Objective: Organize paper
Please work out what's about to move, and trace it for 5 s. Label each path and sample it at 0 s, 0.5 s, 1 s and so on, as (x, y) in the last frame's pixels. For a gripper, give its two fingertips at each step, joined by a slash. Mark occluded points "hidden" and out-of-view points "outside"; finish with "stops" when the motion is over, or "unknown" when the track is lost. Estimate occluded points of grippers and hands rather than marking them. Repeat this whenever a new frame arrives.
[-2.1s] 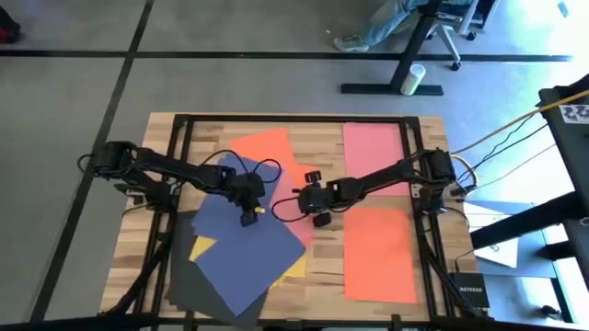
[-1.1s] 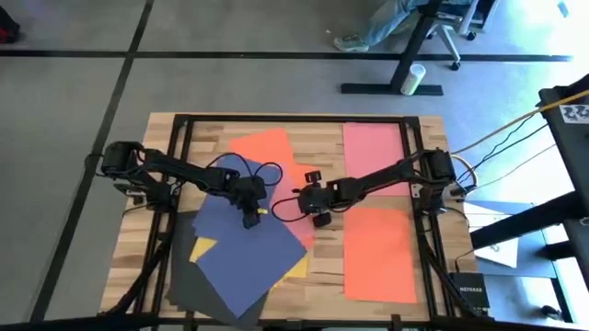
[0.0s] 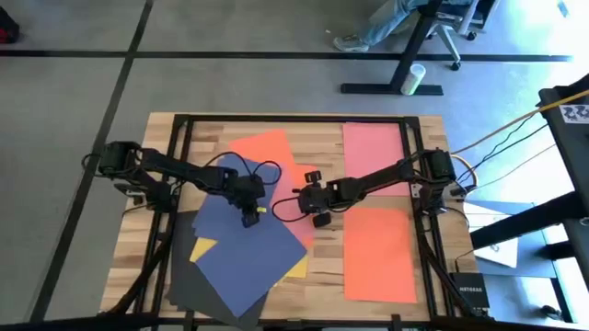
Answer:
blue paper sheet: (250, 257) (250, 257) (252, 257) (246, 246) (240, 233) (235, 221) (234, 216) (232, 211) stops
left gripper: (265, 211)/(264, 207) (269, 207)/(268, 203) (271, 207)/(270, 203) (261, 202)/(260, 198) (254, 194)/(253, 191) (251, 185)/(250, 182) (249, 180)/(248, 176) (246, 175)/(246, 172) stops

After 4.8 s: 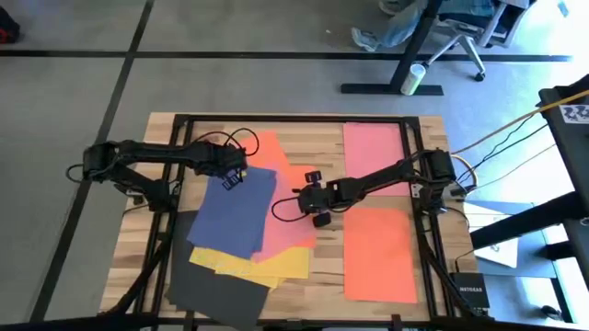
yellow paper sheet: (268, 246) (268, 246) (268, 246) (268, 246) (268, 246) (268, 246) (268, 244) (268, 242) (269, 235) stops
left gripper: (246, 174)/(245, 170) (248, 175)/(247, 170) (250, 177)/(249, 169) (260, 192)/(259, 184) (255, 207)/(254, 201) (252, 210)/(251, 205) (254, 211)/(253, 207) (257, 212)/(256, 207) (259, 206)/(259, 201) stops
right gripper: (302, 205)/(300, 196) (302, 205)/(300, 196) (302, 205)/(300, 196) (306, 222)/(303, 213) (312, 239)/(308, 230) (305, 221)/(302, 212) (303, 212)/(300, 203) (302, 215)/(299, 206) (303, 227)/(300, 218) (302, 229)/(298, 219) (300, 231)/(296, 221)

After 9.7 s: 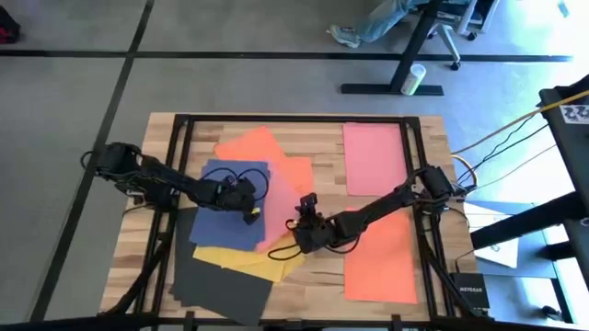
pink paper sheet: (262, 207) (263, 207) (269, 204) (298, 182) (326, 161) (349, 148) (356, 151) (363, 154) (369, 156) stops
right gripper: (296, 229)/(294, 223) (295, 227)/(292, 222) (297, 219)/(295, 215) (316, 190)/(314, 186) (335, 161)/(333, 156) (353, 141)/(352, 136) (364, 143)/(363, 139) (370, 148)/(369, 143) (369, 156)/(369, 152) (368, 165)/(368, 160) (364, 165)/(364, 161)

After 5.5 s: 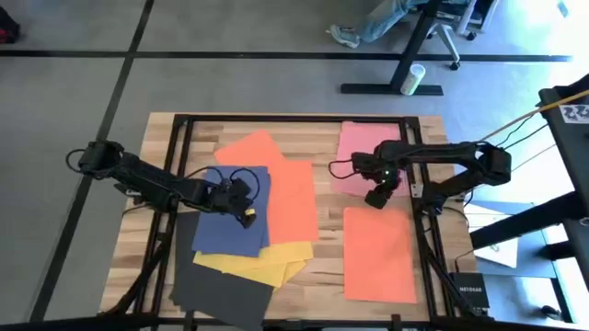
right gripper: (360, 170)/(361, 159) (346, 171)/(347, 160) (332, 172)/(333, 161) (328, 174)/(329, 162) (331, 175)/(332, 163) (330, 174)/(331, 162) (322, 179)/(321, 168) (305, 197)/(303, 186) (298, 197)/(295, 186) (294, 192)/(292, 181) (294, 191)/(291, 180)

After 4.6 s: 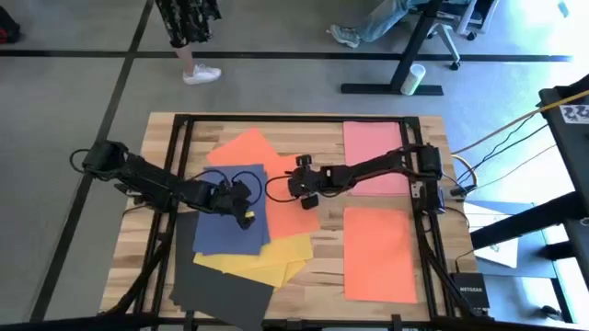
yellow paper sheet: (267, 238) (268, 238) (272, 237) (273, 238) (269, 243) (264, 248) stops
yellow paper sheet: (243, 246) (244, 246) (248, 246) (249, 247) (245, 252) (240, 257) stops
black paper sheet: (225, 282) (225, 282) (231, 284) (233, 285) (228, 288) (221, 292) stops
black paper sheet: (214, 257) (214, 257) (219, 259) (220, 260) (215, 264) (209, 269) stops
right gripper: (294, 190)/(291, 179) (294, 191)/(291, 180) (291, 191)/(289, 179) (289, 190)/(287, 182) (291, 193)/(289, 184) (296, 195)/(293, 185) (293, 201)/(290, 189) (290, 204)/(287, 192) (289, 202)/(286, 192) stops

